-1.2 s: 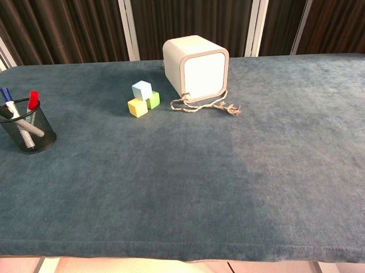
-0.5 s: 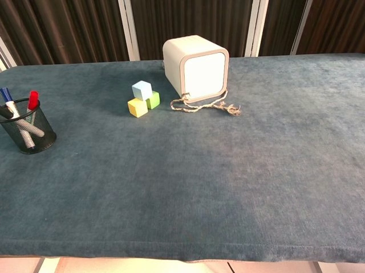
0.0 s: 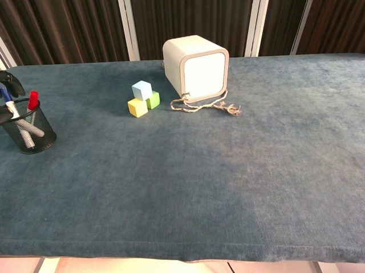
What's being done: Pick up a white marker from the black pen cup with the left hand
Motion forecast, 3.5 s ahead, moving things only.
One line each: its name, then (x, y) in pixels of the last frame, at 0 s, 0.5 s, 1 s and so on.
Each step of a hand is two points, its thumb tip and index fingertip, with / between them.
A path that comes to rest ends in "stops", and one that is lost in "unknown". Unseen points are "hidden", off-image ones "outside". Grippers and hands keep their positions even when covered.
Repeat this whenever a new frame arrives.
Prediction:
white marker with black cap: (20, 122) (20, 122) (21, 121) (17, 107) (44, 71) (121, 102) (117, 110) (113, 138)
left robot hand: (11, 115)/(23, 94) (5, 119)/(11, 106) (2, 117)/(9, 107) outside (20, 64)/(29, 57) (111, 98)/(117, 89) (108, 100)/(120, 55) outside

